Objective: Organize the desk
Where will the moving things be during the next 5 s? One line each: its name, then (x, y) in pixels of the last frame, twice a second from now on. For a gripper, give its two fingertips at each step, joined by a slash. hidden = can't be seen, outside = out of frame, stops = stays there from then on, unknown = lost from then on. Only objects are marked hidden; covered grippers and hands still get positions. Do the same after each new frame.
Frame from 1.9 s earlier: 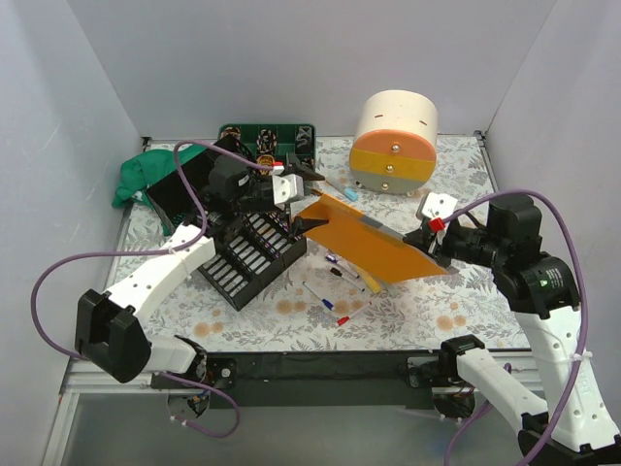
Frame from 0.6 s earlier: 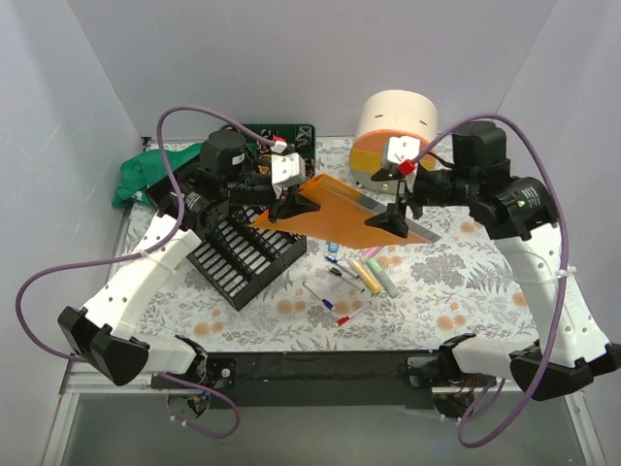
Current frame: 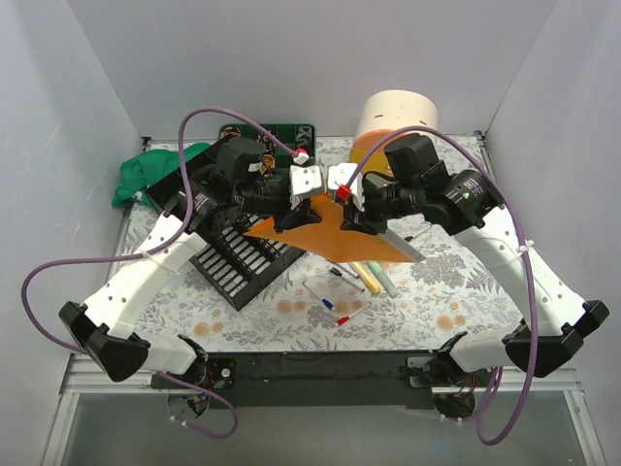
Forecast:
orange folder: (335, 230) (328, 216) (291, 179) (247, 160) (235, 159) (235, 165) (232, 166) (218, 164) (214, 174) (218, 189) (218, 191)
robot's left gripper: (321, 213)/(321, 218) (291, 181)/(308, 225) (182, 163)/(223, 204) (164, 190)/(203, 223) (168, 194)/(206, 226) (174, 198)/(210, 230) (162, 211)/(198, 248) (172, 215)/(207, 252) (168, 224)/(202, 262) (171, 228)/(204, 265) (173, 228)/(206, 264)
robot's right gripper: (339, 228)/(339, 220) (340, 225)/(340, 225) (310, 159)/(310, 159) (264, 147)/(264, 147) (253, 149)/(253, 149) (262, 165)/(262, 165) (254, 159)/(254, 159) (241, 159)/(241, 159) (236, 169)/(236, 169) (239, 190)/(239, 190) (241, 181)/(241, 181)

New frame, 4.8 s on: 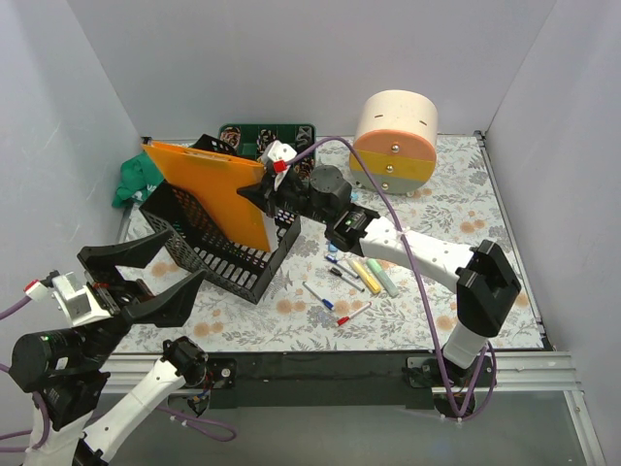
orange folder: (218, 192) (218, 190) (221, 190) (226, 196) (227, 202) stops
robot's left gripper: (171, 228)/(204, 265) (175, 228)/(209, 264) (172, 230)/(206, 266) (174, 230)/(207, 265) (198, 219)/(229, 255) (261, 208)/(286, 231) (310, 187)/(335, 196) (361, 171)/(398, 175) (386, 167)/(413, 171) (382, 149)/(402, 148) (388, 150)/(405, 149)
robot's right gripper: (238, 188)/(238, 188) (237, 184)/(237, 184) (240, 186)/(240, 186) (240, 208)/(260, 189) (250, 203)/(269, 165) (347, 184)/(364, 153) (408, 227)/(432, 216) (424, 220)/(449, 212) (427, 218)/(453, 210) stops

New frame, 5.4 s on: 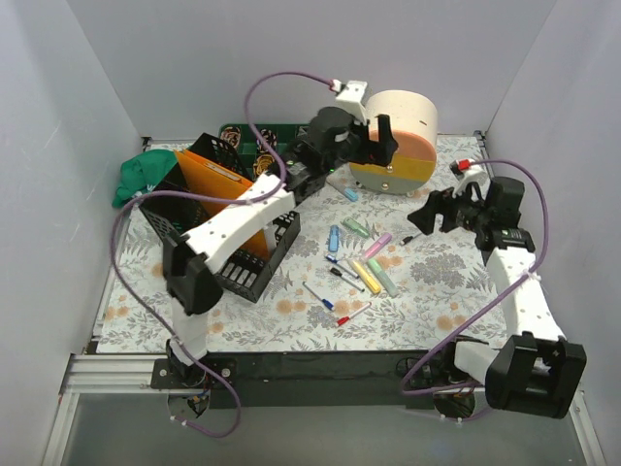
orange drawer of the round organizer: (394, 145) (394, 145) (394, 145) (394, 144) (395, 144) (395, 146) (398, 160) stops
robot's left gripper: (362, 137)/(395, 142) (275, 133)/(314, 145) (258, 151)/(297, 163) (248, 154)/(286, 165) (247, 156)/(285, 167) (247, 156)/(285, 167) (245, 156)/(283, 166) (247, 157)/(284, 168) (253, 162)/(289, 178) (260, 167)/(294, 188) (262, 169)/(296, 190)
robot's right gripper: (408, 215)/(429, 206) (367, 173)/(391, 172) (383, 150)/(403, 153) (385, 143)/(404, 147) (388, 146)/(402, 148) (394, 154)/(403, 156) (396, 177)/(404, 178) (382, 182)/(413, 181) (379, 234)/(398, 210) (380, 272)/(389, 254) (380, 285)/(388, 268)

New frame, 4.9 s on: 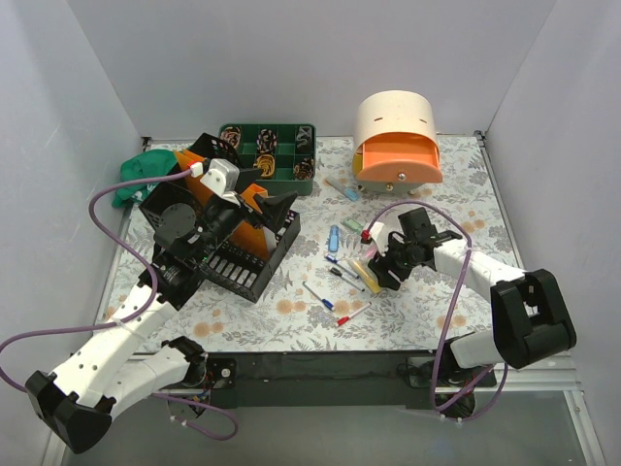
pale green highlighter: (382, 278) (379, 273) (382, 235) hidden hidden hidden hidden (420, 149) stops
robot's left gripper: (262, 169)/(296, 190) (263, 169)/(296, 191) (271, 172)/(302, 196) (274, 174)/(305, 200) (276, 175)/(306, 201) (277, 175)/(306, 202) (295, 186)/(319, 213) (338, 193)/(360, 207) (344, 176)/(377, 164) (333, 155)/(351, 142) (324, 176)/(337, 166)
robot's right gripper: (379, 284)/(388, 266) (383, 278)/(386, 272) (391, 244)/(393, 237) (407, 144)/(411, 135) (411, 134)/(415, 125) (405, 150)/(412, 135) (408, 144)/(419, 129) (419, 213)/(435, 201) (425, 215)/(441, 204) stops

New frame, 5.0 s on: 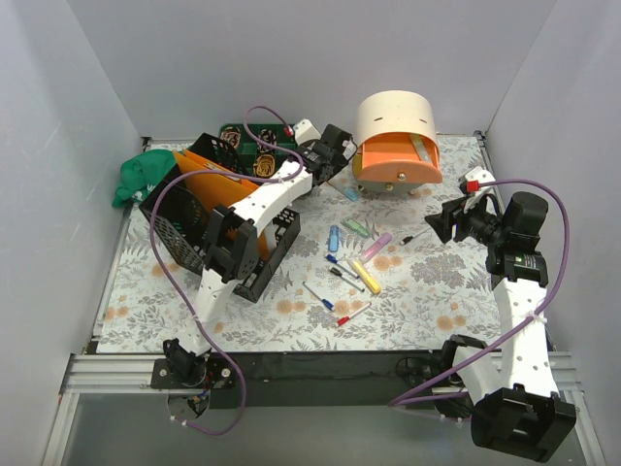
orange folder: (228, 202) (226, 202) (226, 202) (226, 202) (225, 200) (223, 202) (217, 207) stops
light blue highlighter: (342, 188) (342, 188) (342, 188) (342, 188) (341, 189) (330, 199) (323, 212) (319, 218) (319, 185) (359, 139) (388, 143)
robot's left gripper: (323, 173)/(336, 163) (322, 188)/(339, 176) (323, 195)/(339, 185) (326, 189)/(339, 181) (330, 187)/(338, 182) (322, 198)/(328, 196) (315, 212)/(327, 211) (316, 212)/(323, 212) (320, 171)/(327, 173) (355, 128)/(362, 134) (390, 139)/(394, 146)

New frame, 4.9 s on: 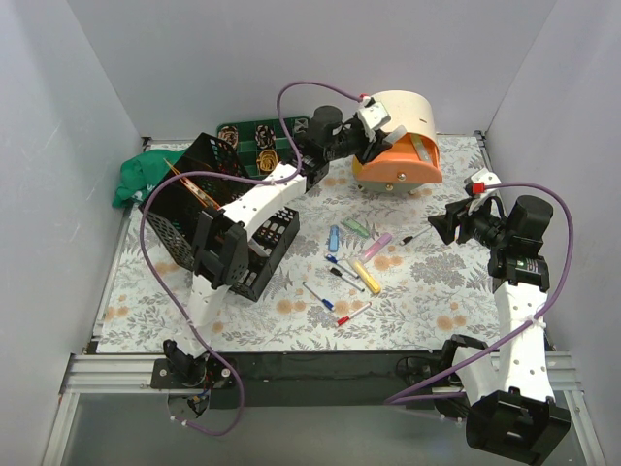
light blue highlighter: (386, 141) (401, 153) (410, 158) (411, 158) (411, 158) (411, 158) (411, 158) (411, 158) (411, 158) (411, 158) hidden
yellow highlighter: (365, 277) (365, 277) (365, 277) (365, 277) (365, 277) (365, 277) (364, 276) hidden hidden hidden (398, 152)
robot's left gripper: (387, 137)/(391, 144) (391, 128)/(403, 150) (371, 122)/(393, 149) (312, 175)/(338, 199) (289, 201)/(316, 225) stops
robot's right gripper: (429, 216)/(446, 205) (429, 216)/(446, 205) (416, 234)/(430, 214) (379, 278)/(383, 252) (371, 289)/(378, 273) (366, 287)/(375, 272) (374, 282)/(377, 275) (383, 250)/(386, 245) (418, 161)/(421, 154) (425, 146)/(428, 139) (416, 154)/(421, 142)

